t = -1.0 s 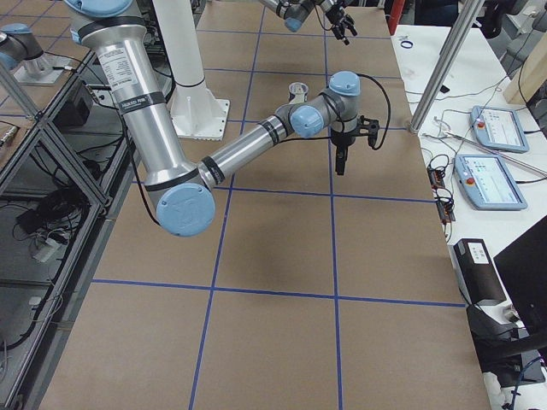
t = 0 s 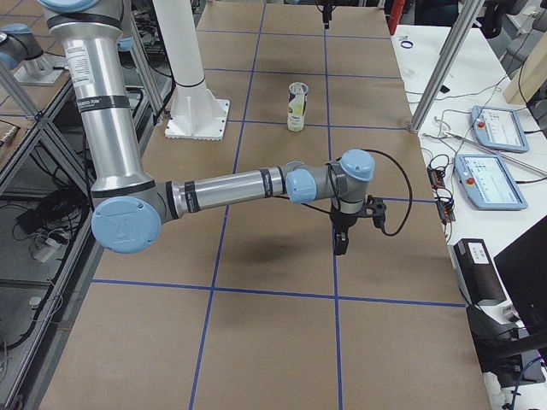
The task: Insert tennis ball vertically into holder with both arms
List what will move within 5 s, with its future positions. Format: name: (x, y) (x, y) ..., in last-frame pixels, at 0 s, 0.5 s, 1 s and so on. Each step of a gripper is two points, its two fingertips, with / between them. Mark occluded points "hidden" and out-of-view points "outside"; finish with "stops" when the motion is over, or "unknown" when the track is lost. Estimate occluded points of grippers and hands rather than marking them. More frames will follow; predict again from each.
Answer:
robot's left gripper: (328, 22)/(325, 30) (319, 14)/(317, 20) outside/(321, 6) outside/(317, 6) outside/(311, 8) outside/(309, 8) outside stops
robot's right gripper: (336, 229)/(338, 253) (332, 259)/(332, 288) (323, 262)/(324, 292) (326, 257)/(328, 287) (326, 257)/(328, 287) (326, 257)/(329, 287) (325, 259)/(327, 289) (324, 260)/(327, 290) (323, 265)/(325, 295) (322, 263)/(324, 293) (323, 257)/(324, 287)

